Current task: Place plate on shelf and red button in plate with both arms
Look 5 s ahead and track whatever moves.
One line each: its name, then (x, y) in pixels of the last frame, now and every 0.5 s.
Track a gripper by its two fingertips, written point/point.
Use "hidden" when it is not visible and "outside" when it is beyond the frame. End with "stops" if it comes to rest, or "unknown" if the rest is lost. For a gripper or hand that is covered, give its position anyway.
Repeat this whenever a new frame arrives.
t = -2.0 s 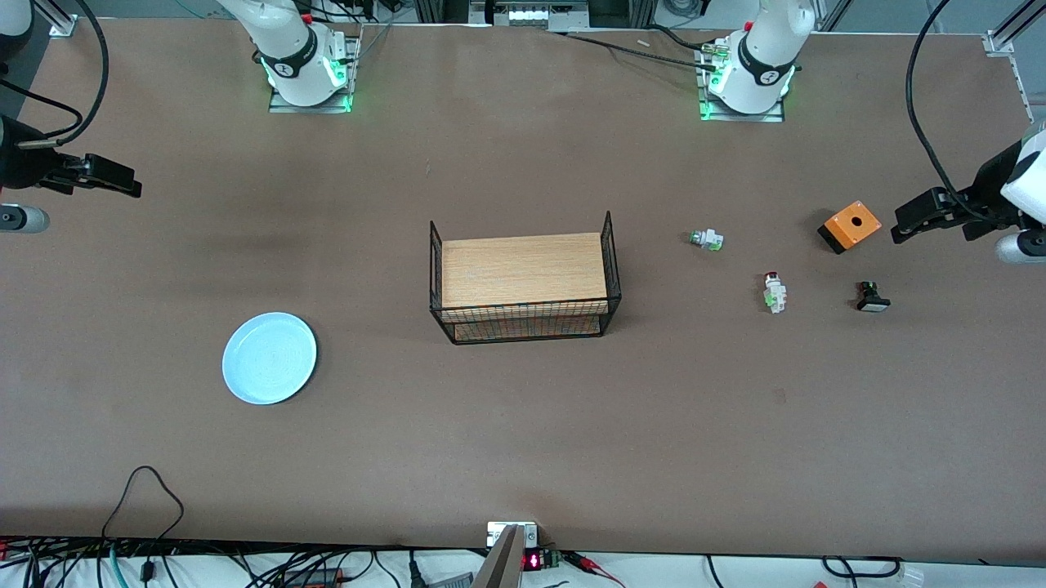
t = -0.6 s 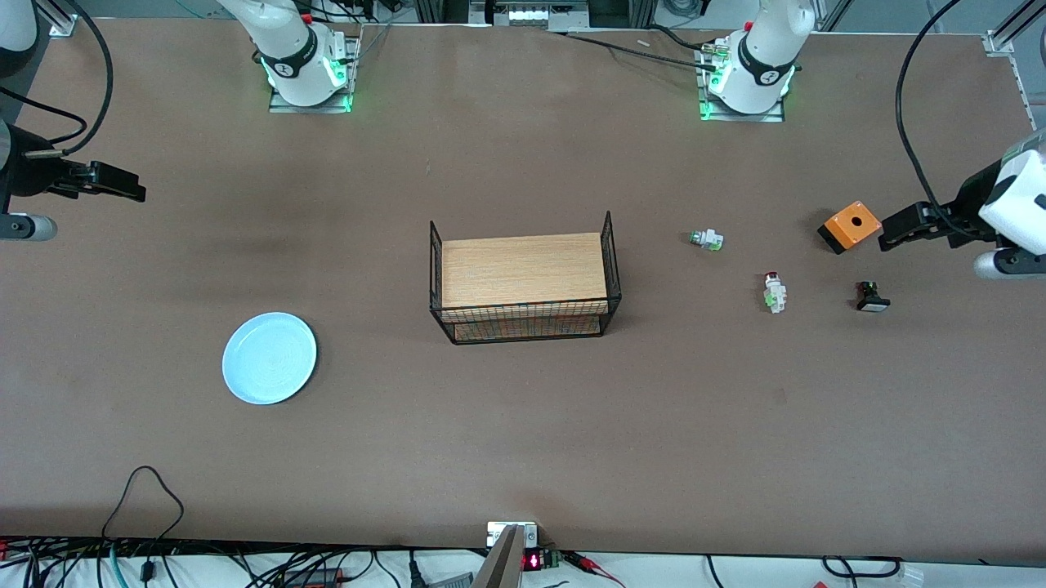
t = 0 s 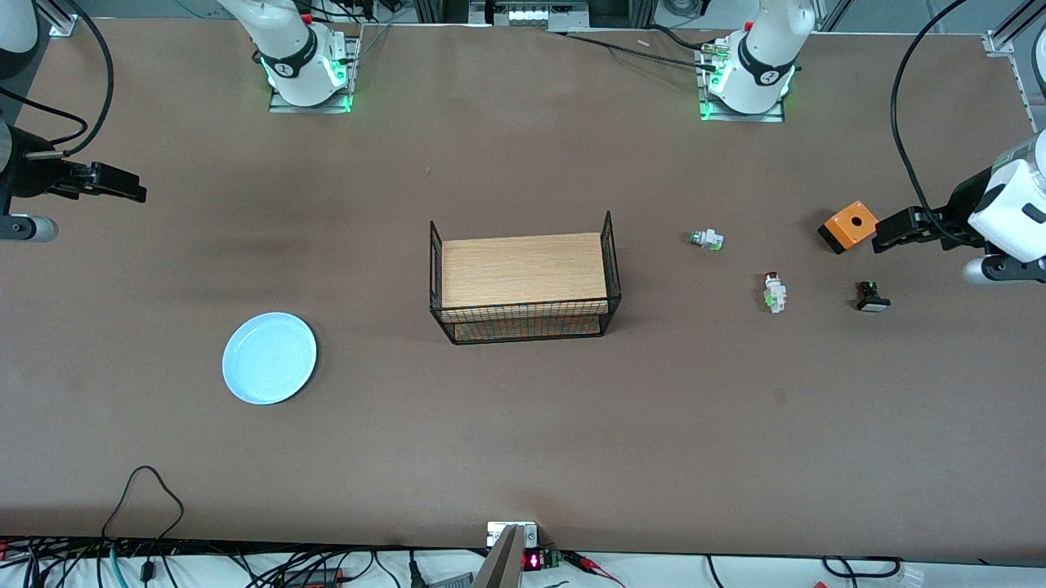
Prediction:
light blue plate: (270, 358) (270, 358) (270, 358) (270, 358) (270, 358) (270, 358) (270, 358) (270, 358) (266, 351) (257, 330) (247, 309)
robot's left gripper: (876, 247)/(939, 245) (869, 248)/(931, 246) (861, 248)/(923, 247) (861, 247)/(923, 246) (857, 250)/(918, 248) (849, 249)/(909, 248) (849, 249)/(909, 248) (849, 249)/(909, 248) (847, 246)/(906, 245) (834, 253)/(891, 252) (804, 275)/(856, 274)
robot's right gripper: (80, 193)/(141, 196) (80, 193)/(141, 196) (84, 196)/(145, 199) (104, 225)/(161, 229) (117, 258)/(169, 264) (172, 331)/(217, 336) (185, 354)/(228, 359) (208, 363)/(243, 367) (224, 359)/(242, 362) (242, 345)/(243, 345) (224, 315)/(225, 315)

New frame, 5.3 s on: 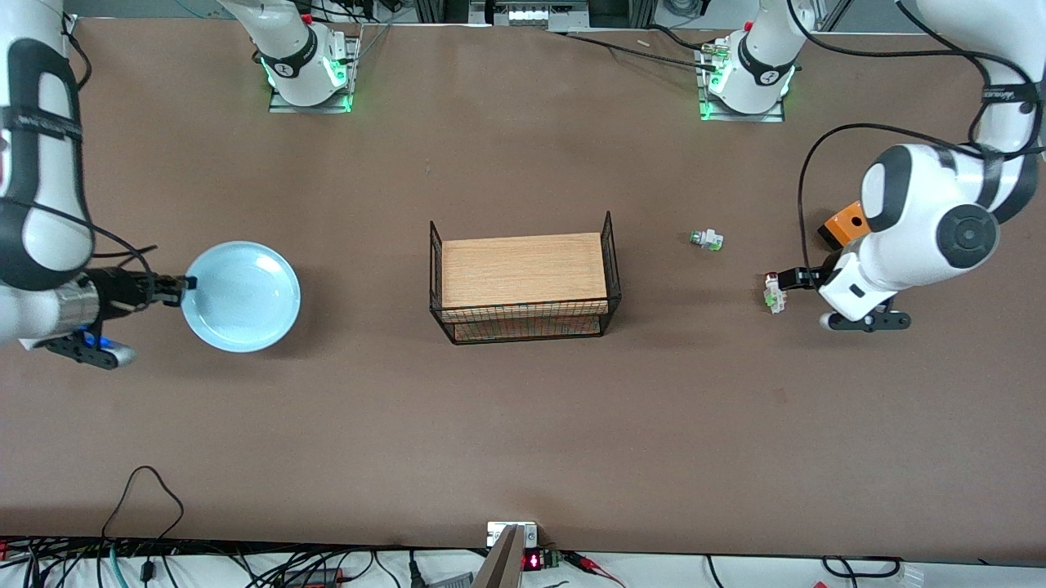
light blue plate: (240, 296) (273, 258) (306, 220) (371, 201) (446, 190) (495, 198) (510, 218) (521, 239) (527, 254) stops
red button with white body: (775, 292) (775, 292) (775, 292) (775, 292) (780, 291) (806, 289) (814, 281) (821, 272) (818, 266) (810, 262) (809, 259)
robot's left gripper: (782, 286)/(829, 285) (759, 290)/(802, 290) (747, 293)/(788, 294) (754, 293)/(784, 294) (765, 294)/(780, 295) (794, 290)/(810, 290) (819, 282)/(838, 283) (813, 276)/(833, 278) (803, 263)/(823, 266) (796, 262)/(816, 265) (795, 261)/(815, 264)
robot's right gripper: (192, 281)/(193, 281) (176, 224)/(177, 224) (248, 179)/(249, 180) (316, 166)/(318, 167) (393, 159)/(394, 160) (451, 168)/(453, 168) (468, 196)/(469, 197) (477, 220)/(478, 221) (481, 235)/(483, 235) (478, 243)/(483, 245) (459, 241)/(495, 256)

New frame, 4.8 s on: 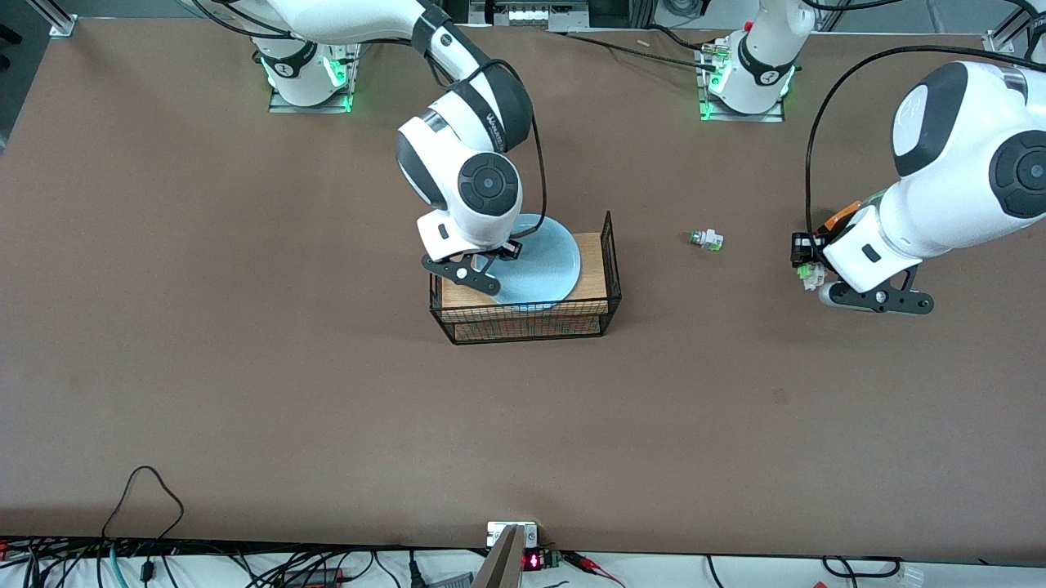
red button with white body: (809, 261) (805, 254) (771, 235) hidden hidden hidden hidden hidden hidden hidden hidden
robot's left gripper: (795, 262)/(815, 265) (794, 255)/(815, 258) (755, 233)/(776, 235) (667, 202)/(687, 203) (574, 210)/(593, 211) (546, 234)/(565, 235) (531, 249)/(549, 251) (531, 256)/(548, 258) (523, 263)/(553, 266) (510, 256)/(562, 262) (587, 260)/(648, 258)
robot's right gripper: (466, 242)/(489, 252) (453, 236)/(501, 255) (350, 228)/(409, 244) (147, 253)/(213, 253) (78, 259)/(144, 259) (104, 258)/(166, 257) (120, 214)/(179, 213) (118, 208)/(177, 208) (113, 217)/(173, 218) stops

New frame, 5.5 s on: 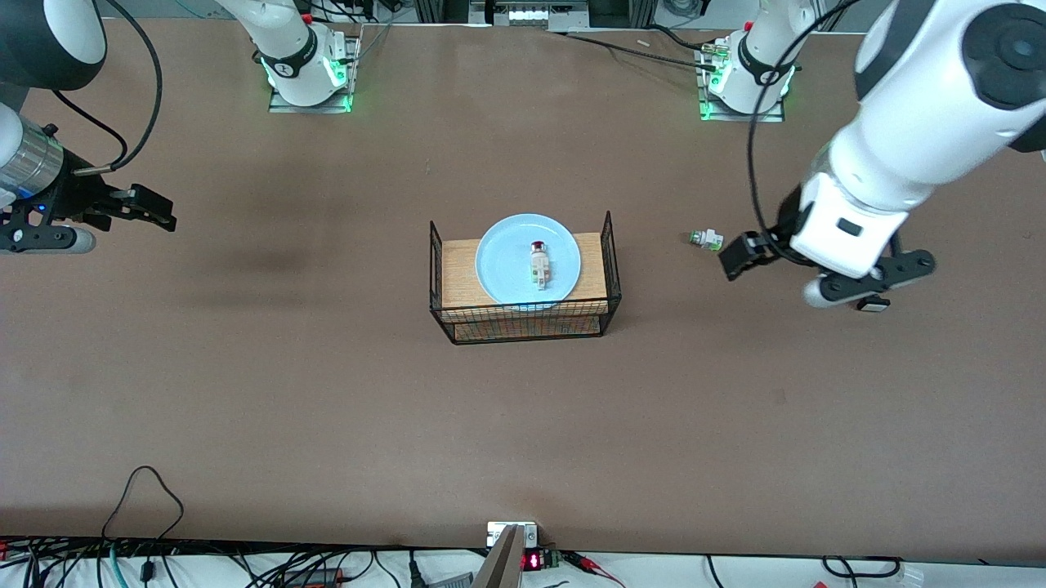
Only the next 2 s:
robot's left gripper: (728, 273)/(788, 257) (808, 279)/(870, 269) (865, 273)/(929, 270) (876, 246)/(938, 243) (882, 242)/(944, 238)

